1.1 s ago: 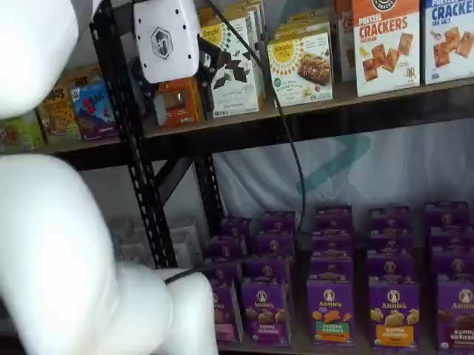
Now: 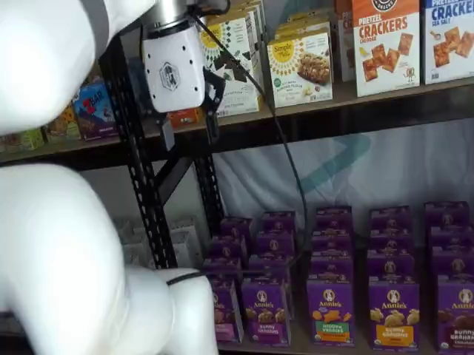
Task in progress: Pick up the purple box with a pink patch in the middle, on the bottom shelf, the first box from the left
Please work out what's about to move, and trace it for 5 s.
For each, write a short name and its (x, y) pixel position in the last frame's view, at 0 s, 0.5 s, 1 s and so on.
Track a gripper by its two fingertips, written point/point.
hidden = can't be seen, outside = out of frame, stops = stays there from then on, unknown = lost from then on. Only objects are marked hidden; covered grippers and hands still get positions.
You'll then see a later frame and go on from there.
gripper: (171, 143)/(211, 139) (176, 170)/(215, 167) (187, 196)/(224, 194) (199, 226)/(233, 223) (196, 249)/(229, 248) (196, 264)/(227, 265) (197, 271)/(228, 272) (195, 275)/(224, 276) (194, 274)/(222, 276) (198, 273)/(225, 274) (205, 277)/(232, 278)

